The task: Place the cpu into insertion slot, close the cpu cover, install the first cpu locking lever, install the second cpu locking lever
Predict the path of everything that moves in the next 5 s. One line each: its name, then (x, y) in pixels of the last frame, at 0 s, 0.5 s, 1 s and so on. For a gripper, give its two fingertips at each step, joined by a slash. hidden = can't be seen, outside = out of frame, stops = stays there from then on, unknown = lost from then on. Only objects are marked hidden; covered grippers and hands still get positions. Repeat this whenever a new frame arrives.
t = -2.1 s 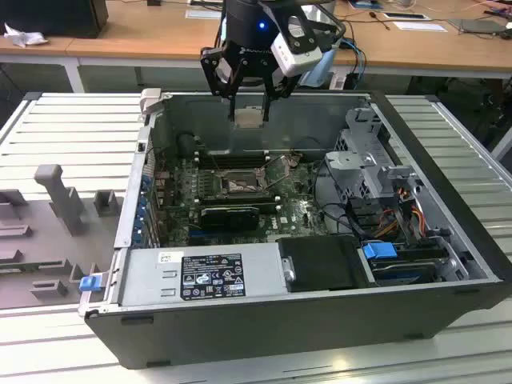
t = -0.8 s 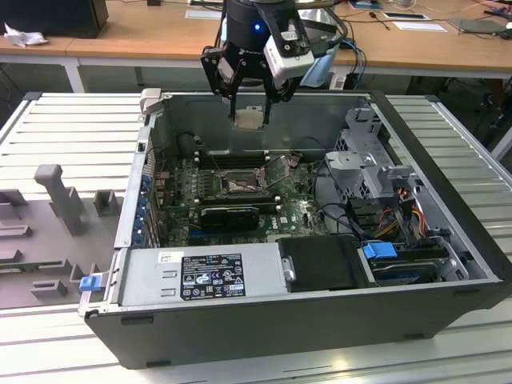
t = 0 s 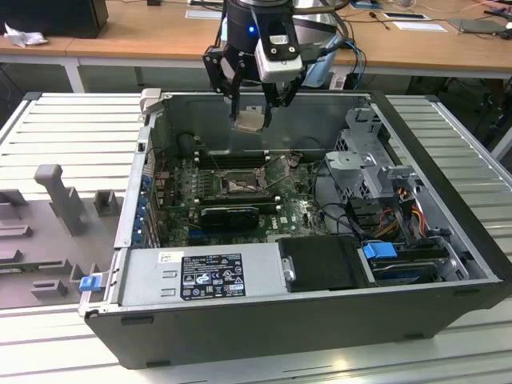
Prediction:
gripper: (265, 125)/(238, 119) (266, 126)/(239, 119) (266, 127)/(241, 118) (267, 128)/(243, 118) (267, 129)/(245, 118) (267, 130)/(246, 118) (267, 131)/(247, 118) (266, 133)/(249, 118) (266, 135)/(251, 120) (265, 138)/(254, 121) (264, 142)/(255, 125)

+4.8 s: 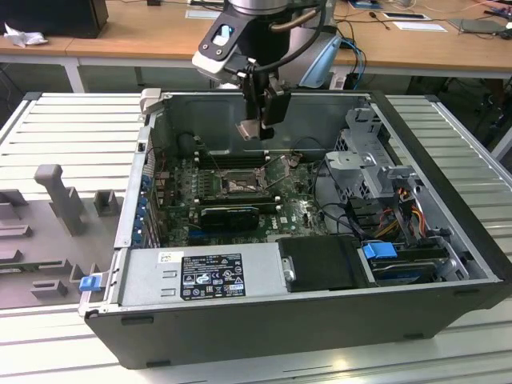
silver cpu chip: (252, 129) (251, 134) (251, 140) (250, 145) (249, 149) (249, 152) (248, 159) (246, 164) (244, 167) (242, 172) (242, 175)
gripper: (264, 140)/(254, 123) (263, 146)/(256, 129) (259, 155)/(255, 138) (256, 157)/(252, 140) (254, 159)/(251, 142) (254, 164)/(250, 147) (253, 170)/(250, 153) (252, 174)/(249, 158) (249, 179)/(246, 162) (247, 182)/(244, 166) (246, 185)/(244, 168)

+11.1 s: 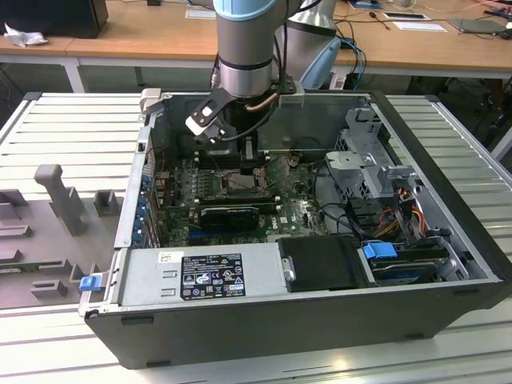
gripper: (247, 175)/(247, 175) (247, 174)/(247, 173) (249, 168)/(249, 168) (252, 168)/(252, 168) (254, 168)/(254, 168) (256, 167)/(256, 167) (257, 162)/(257, 162) (262, 161)/(262, 160) (271, 158)/(271, 158) (274, 158)/(274, 158) (276, 158)/(276, 157)

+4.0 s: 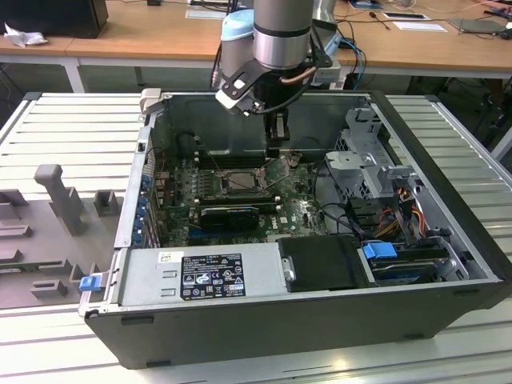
gripper: (271, 158)/(271, 158) (274, 158)/(274, 158) (276, 158)/(276, 157) (276, 158)/(276, 157) (277, 158)/(277, 157) (279, 158)/(279, 157) (283, 158)/(283, 157) (291, 160)/(290, 160) (297, 164)/(297, 164) (299, 167)/(299, 167) (296, 168)/(296, 168)

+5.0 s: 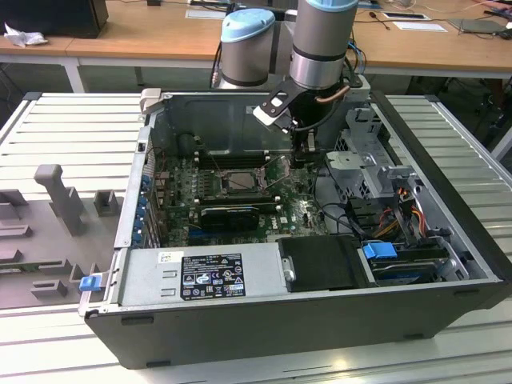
metal cpu cover frame: (274, 172) (273, 171) (271, 170) (270, 170) (268, 170) (267, 170) (266, 169) stops
gripper: (296, 168)/(296, 168) (291, 168)/(291, 168) (287, 168)/(287, 168) (284, 168)/(284, 168) (282, 168)/(282, 168) (281, 168)/(281, 168) (279, 168)/(279, 168) (277, 168)/(277, 168) (275, 168)/(275, 168) stops

